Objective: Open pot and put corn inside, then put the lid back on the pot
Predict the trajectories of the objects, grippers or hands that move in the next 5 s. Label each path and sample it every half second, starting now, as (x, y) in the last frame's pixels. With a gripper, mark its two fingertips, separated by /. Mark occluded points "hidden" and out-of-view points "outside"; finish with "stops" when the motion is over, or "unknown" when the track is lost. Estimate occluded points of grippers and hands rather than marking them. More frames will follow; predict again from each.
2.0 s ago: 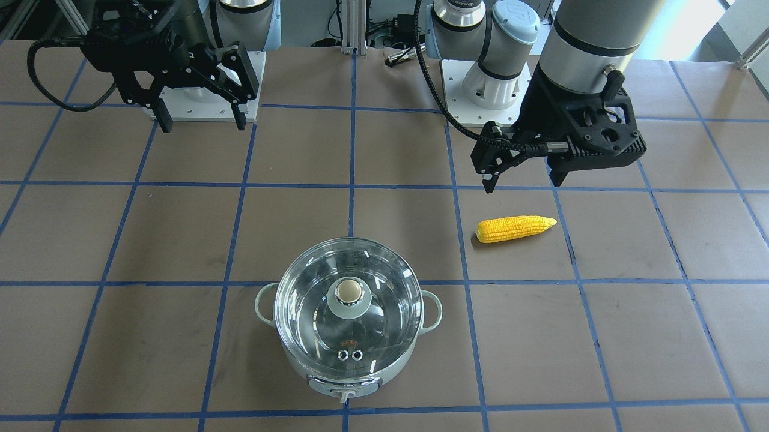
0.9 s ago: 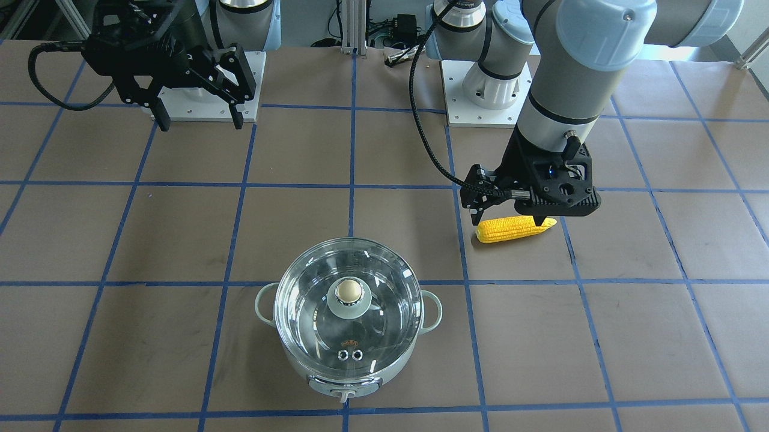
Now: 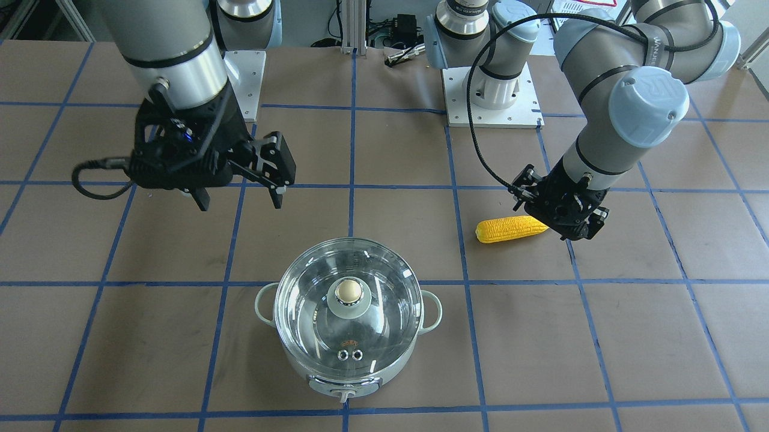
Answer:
glass pot lid with knob: (348, 305) (348, 305) (348, 305) (348, 305) (348, 305) (348, 306) (320, 288) (248, 241) (207, 207) (169, 174) (168, 173)
yellow corn cob: (514, 228) (514, 228) (514, 228) (514, 228) (514, 228) (514, 228) (514, 228) (514, 228) (524, 225) (534, 221) (499, 243)
robot's left gripper: (561, 235)/(517, 210) (560, 241)/(530, 206) (539, 239)/(516, 204) (531, 244)/(511, 209) (529, 248)/(511, 212) (523, 243)/(504, 208) (516, 243)/(499, 211) (512, 239)/(502, 220) (518, 231)/(509, 220) (535, 224)/(524, 215) (521, 229)/(506, 221)
robot's right gripper: (277, 208)/(210, 210) (359, 281)/(300, 279) (367, 300)/(312, 297) (371, 299)/(323, 295) (369, 299)/(330, 296) (365, 301)/(335, 299) (352, 283)/(319, 282) (253, 219)/(217, 220) (186, 165)/(151, 169) (181, 157)/(145, 161) (181, 156)/(145, 161)

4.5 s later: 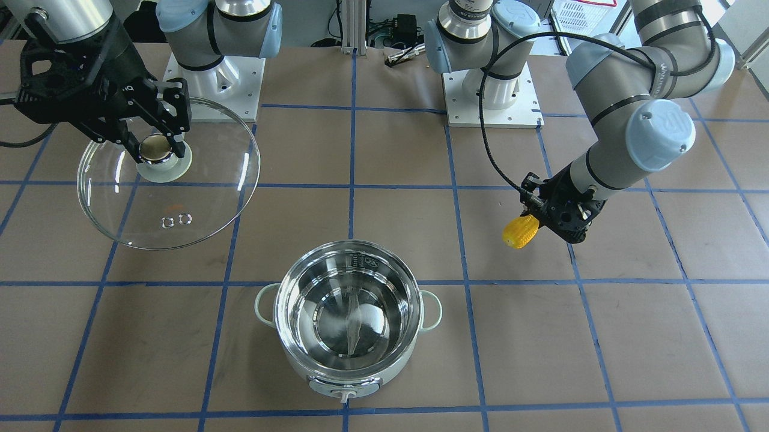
yellow corn cob: (535, 221) (499, 244) (462, 267) (424, 288) (386, 310) (352, 329) (350, 334) (352, 335) (358, 329) (364, 323) (365, 323)
robot's left gripper: (536, 224)/(524, 215) (520, 230)/(505, 222) (476, 267)/(458, 261) (430, 281)/(411, 278) (376, 311)/(357, 310) (363, 322)/(345, 323) (361, 325)/(344, 326) (355, 338)/(336, 339) (355, 339)/(322, 339) (367, 322)/(318, 323) (380, 295)/(321, 290)

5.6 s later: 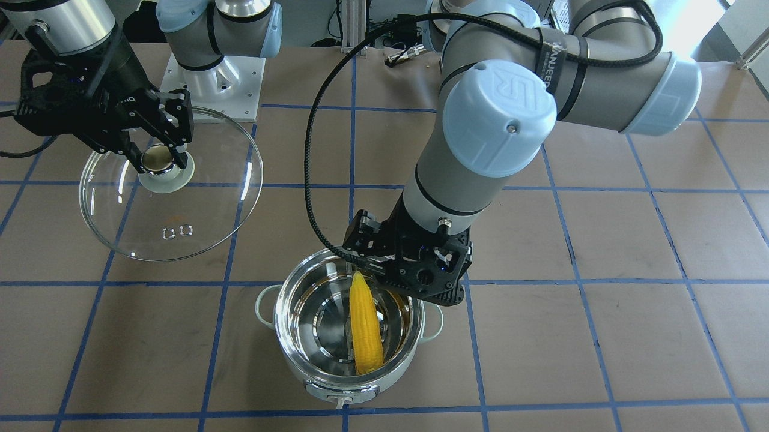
glass pot lid with knob: (172, 185) (231, 224) (271, 254) (307, 280) (342, 307) (347, 312) stops
robot's left gripper: (432, 276)/(372, 257) (509, 255)/(454, 228) (557, 246)/(502, 214) (567, 229)/(516, 190) (576, 214)/(516, 195) (582, 200)/(526, 210) (584, 194)/(530, 208) (584, 193)/(530, 208) (586, 188)/(532, 203) (591, 178)/(537, 195) (589, 177)/(535, 193)
robot's right gripper: (186, 170)/(150, 174) (233, 200)/(198, 202) (339, 265)/(307, 264) (365, 297)/(335, 294) (365, 305)/(335, 302) stops

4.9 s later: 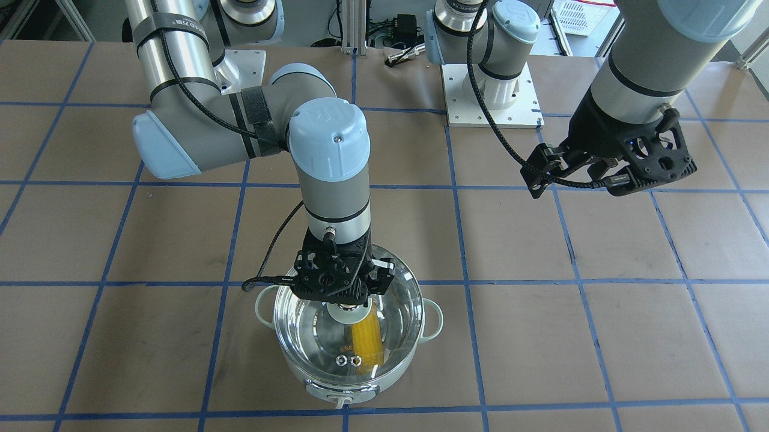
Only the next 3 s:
robot's right gripper: (365, 305)/(336, 302) (365, 305)/(336, 302) (372, 304)/(324, 298) (360, 276)/(301, 270) (273, 164)/(208, 158) (238, 132)/(172, 129) (237, 131)/(170, 129)

